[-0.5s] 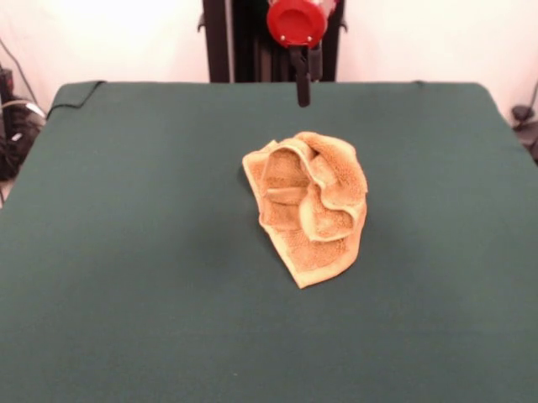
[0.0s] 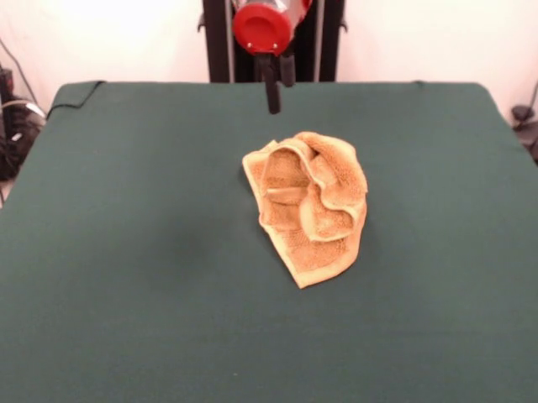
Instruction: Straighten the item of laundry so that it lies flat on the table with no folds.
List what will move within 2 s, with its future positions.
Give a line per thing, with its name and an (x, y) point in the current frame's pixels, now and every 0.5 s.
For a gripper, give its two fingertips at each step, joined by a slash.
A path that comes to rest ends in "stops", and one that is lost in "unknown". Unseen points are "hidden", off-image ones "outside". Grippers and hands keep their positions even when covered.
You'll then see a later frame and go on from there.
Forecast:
gripper: (288, 86)/(278, 105) (298, 92)/(290, 111) (300, 96)/(292, 115) (314, 105)/(308, 125) (320, 116)/(316, 136)

